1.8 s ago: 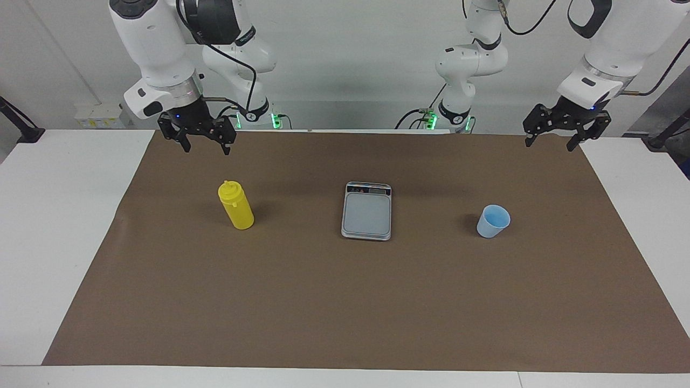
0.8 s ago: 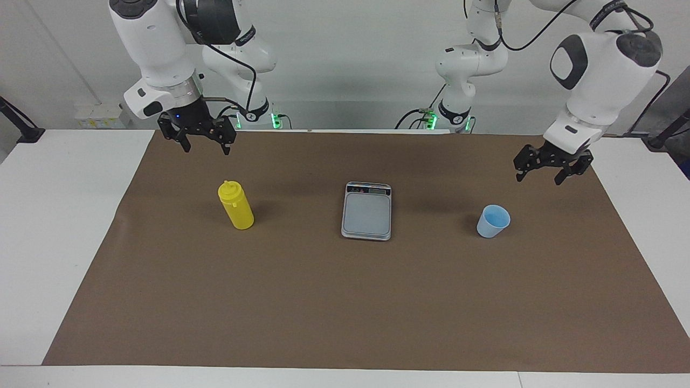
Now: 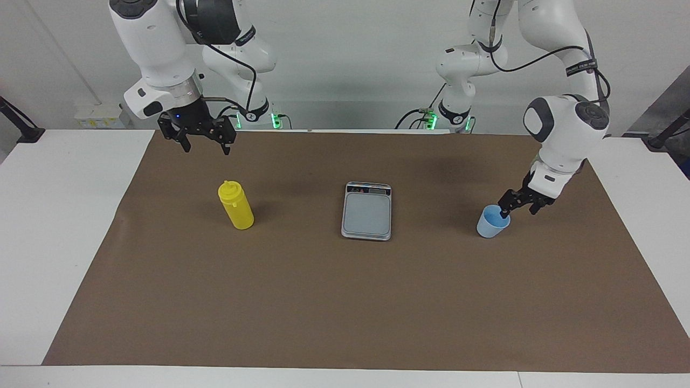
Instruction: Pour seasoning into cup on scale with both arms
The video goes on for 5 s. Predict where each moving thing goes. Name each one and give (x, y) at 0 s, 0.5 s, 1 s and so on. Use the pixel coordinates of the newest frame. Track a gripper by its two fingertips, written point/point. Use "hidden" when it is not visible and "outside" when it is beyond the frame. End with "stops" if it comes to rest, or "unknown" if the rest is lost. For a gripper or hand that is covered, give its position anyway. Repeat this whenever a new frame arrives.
light blue cup: (493, 221) (493, 221) (495, 223) (497, 218) (431, 206) (383, 202) (369, 208) stops
robot's left gripper: (506, 216)/(534, 212) (497, 225)/(518, 220) (505, 225)/(506, 225) (511, 219)/(512, 219) (440, 208)/(441, 208) (390, 203)/(391, 203) (380, 212)/(381, 212) (374, 213)/(385, 213) (380, 208)/(412, 206) (444, 181)/(480, 179) (508, 161)/(548, 163)
robot's right gripper: (189, 149)/(226, 152) (189, 149)/(226, 152) (189, 149)/(226, 152) (189, 149)/(226, 152) (189, 149)/(226, 152) (189, 149)/(226, 152) (189, 149)/(226, 152) (189, 149)/(226, 152) (179, 148)/(215, 152) (187, 152)/(213, 165) (195, 175)/(201, 198)

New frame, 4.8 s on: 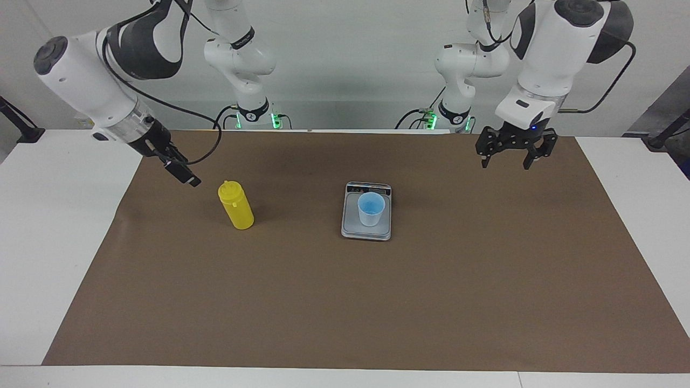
yellow squeeze bottle: (236, 206) (236, 206) (236, 206) (240, 207) (261, 209) (291, 212) (313, 220) (314, 230) (327, 229) (341, 227) (350, 224)
robot's left gripper: (486, 166)/(525, 166) (522, 160)/(562, 162) (516, 156)/(555, 159) (528, 147)/(567, 149) stops
robot's right gripper: (185, 163)/(198, 182) (206, 189)/(209, 214) (219, 197)/(220, 222) (241, 196)/(242, 219) (262, 206)/(263, 224) (292, 208)/(293, 223) (308, 216)/(314, 230) (308, 229)/(317, 241) (322, 230)/(336, 239) (334, 230)/(352, 237) (343, 227)/(361, 233)

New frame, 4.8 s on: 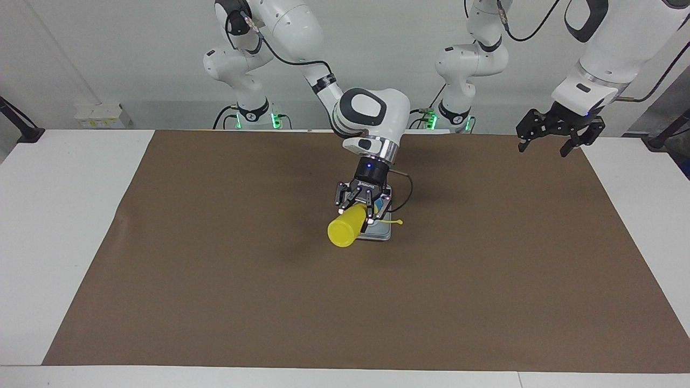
yellow squeeze bottle: (349, 224) (352, 224) (355, 225) (343, 223) (333, 215) (321, 208) (276, 199) (245, 193) (234, 193) (233, 200) (230, 205)
robot's right gripper: (343, 226)/(361, 233) (344, 227)/(363, 233) (347, 228)/(366, 233) (336, 224)/(353, 231) (328, 215)/(340, 224) (321, 206)/(324, 220) (283, 197)/(285, 212) (242, 190)/(243, 202) (242, 191)/(243, 202) (235, 187)/(235, 207) (206, 192)/(209, 211)

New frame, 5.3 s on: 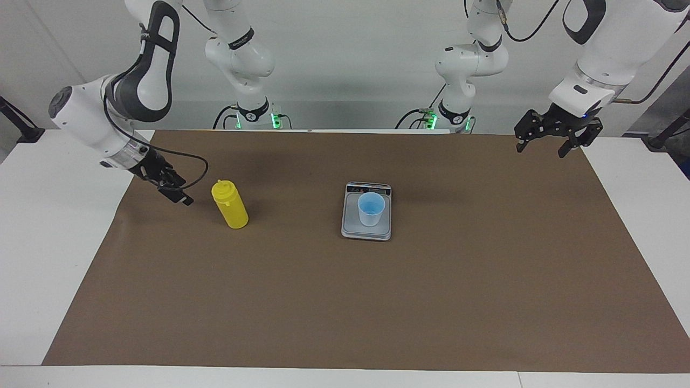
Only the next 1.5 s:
robot's right gripper: (184, 185)/(191, 202) (200, 170)/(224, 182) (218, 166)/(252, 169) (192, 147)/(230, 151)

